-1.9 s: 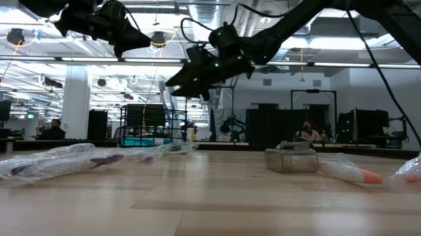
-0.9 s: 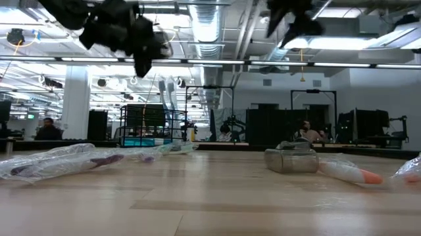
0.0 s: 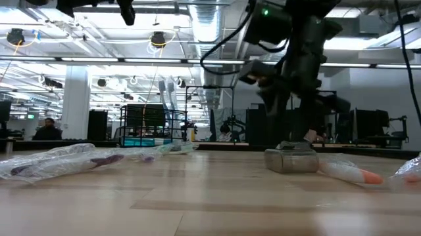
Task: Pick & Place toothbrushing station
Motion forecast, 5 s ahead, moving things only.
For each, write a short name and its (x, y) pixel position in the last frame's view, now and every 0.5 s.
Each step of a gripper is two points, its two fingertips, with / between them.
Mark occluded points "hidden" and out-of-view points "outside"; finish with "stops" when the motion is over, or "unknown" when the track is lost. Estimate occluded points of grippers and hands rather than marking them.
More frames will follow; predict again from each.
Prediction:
wrapped orange and white toothbrush: (333, 167) (335, 168) (337, 168) (278, 145) (231, 106) (207, 67) (187, 66) (173, 69) (177, 73) (175, 83) (174, 93)
small clear bottle: (291, 161) (291, 161) (291, 161) (272, 160) (261, 159) stops
robot's left gripper: outside (151, 1)/outside (150, 10)/(148, 2) (150, 11)/(148, 3) (151, 14)/(149, 7) (152, 18)/(150, 11) (155, 23)/(153, 16) stops
robot's right gripper: (277, 137)/(297, 144) (280, 144)/(299, 149) (287, 164)/(302, 166) (264, 156)/(264, 156) (222, 56)/(222, 56) (216, 32)/(216, 32) (187, 27)/(187, 27) (183, 29)/(183, 29) (183, 35)/(183, 35) (177, 44)/(177, 44) (170, 61)/(170, 61)

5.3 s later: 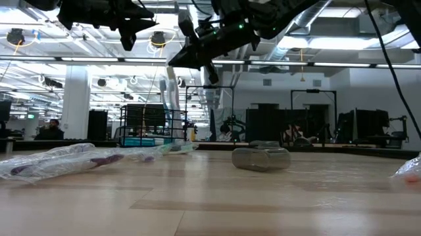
robot's left gripper: (155, 23)/(153, 16) (155, 24)/(154, 17) (156, 26)/(154, 19) (161, 15)/(159, 9) (165, 5)/outside (165, 5)/outside (166, 5)/outside (170, 16)/(169, 9) (169, 10)/(166, 3) stops
robot's right gripper: (170, 65)/(170, 65) (167, 61)/(172, 70) (166, 39)/(173, 58) (209, 40)/(222, 56) (306, 49)/(339, 56) (322, 73)/(367, 80) (289, 55)/(322, 70) (308, 70)/(348, 78) (251, 51)/(269, 64) (260, 62)/(278, 75) (317, 80)/(338, 83)

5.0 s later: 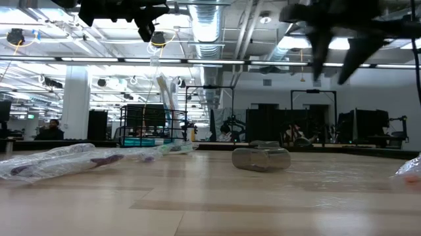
wrapped orange and white toothbrush: (413, 170) (413, 170) (413, 170) (413, 170) (413, 170) (407, 165) (376, 135) (345, 106) (302, 63) (259, 49) (241, 41)
robot's left gripper: (168, 8)/(165, 1) (174, 13)/(172, 5) (182, 18)/(181, 10) (187, 27)/(187, 20) (187, 29)/(187, 22) (187, 29)/(187, 23) (187, 29)/(187, 23) (188, 26)/(188, 19) (192, 19)/(191, 11) (194, 19)/(192, 12) (197, 43)/(196, 36)
robot's right gripper: (317, 80)/(338, 83) (398, 86)/(385, 83) outside outside/(418, 114) outside/(409, 136) outside/(401, 156) (405, 166)/(392, 167) (372, 127)/(372, 127) (311, 56)/(311, 57) (257, 45)/(257, 45) (257, 43)/(257, 43)

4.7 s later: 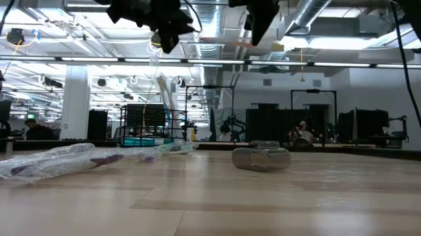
wrapped orange and white toothbrush: (242, 43) (241, 42) (241, 42) (240, 42) (241, 41) (239, 39) (236, 36) (236, 33) (236, 30) (238, 25) (240, 21)
robot's left gripper: (193, 29)/(192, 21) (199, 37)/(198, 30) (205, 37)/(202, 24) (207, 41)/(205, 27) (203, 46)/(201, 33) (200, 30)/(196, 15) (211, 38)/(208, 22) (212, 33)/(209, 18) (213, 23)/(209, 6) (217, 29)/(215, 18) (221, 35)/(221, 33)
robot's right gripper: (257, 45)/(257, 45) (257, 43)/(257, 43) (257, 45)/(257, 45) (256, 44)/(256, 44) (256, 42)/(256, 42) (255, 41)/(255, 41) (254, 39)/(254, 39) (253, 39)/(253, 39) (249, 38)/(249, 38) (250, 38)/(250, 38) (258, 35)/(258, 35)

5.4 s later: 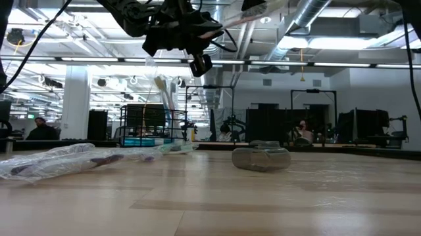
wrapped orange and white toothbrush: (242, 17) hidden hidden hidden hidden hidden hidden hidden hidden (203, 62) (199, 65)
robot's left gripper: (220, 28)/(220, 27) (221, 25)/(221, 24) outside outside outside outside outside outside (176, 22)/(176, 18) (174, 28)/(174, 24) (176, 36)/(177, 33)
robot's right gripper: (246, 14)/(244, 24) outside outside outside outside outside outside outside outside (198, 20)/(198, 20) (194, 53)/(194, 53)

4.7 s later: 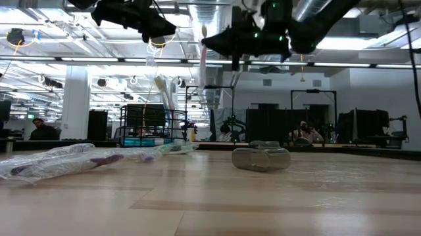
wrapped orange and white toothbrush: (203, 62) (196, 68) (189, 73) (182, 72) (179, 74) (178, 82) (176, 88) (172, 103) (175, 106) (178, 108) (180, 109)
robot's left gripper: (175, 31)/(176, 27) (176, 37)/(177, 34) (176, 37)/(177, 34) (176, 37)/(177, 34) (176, 37)/(177, 34) (176, 37)/(177, 34) (176, 40)/(177, 37) (173, 61)/(174, 58) stops
robot's right gripper: (202, 42)/(202, 42) (189, 56)/(189, 56) (190, 57)/(190, 57) (180, 61)/(180, 61) (176, 60)/(176, 60) (178, 68)/(178, 68) (173, 74)/(173, 74) (169, 89)/(169, 89) (168, 90)/(169, 92) (169, 90)/(171, 99) (182, 60)/(184, 70)

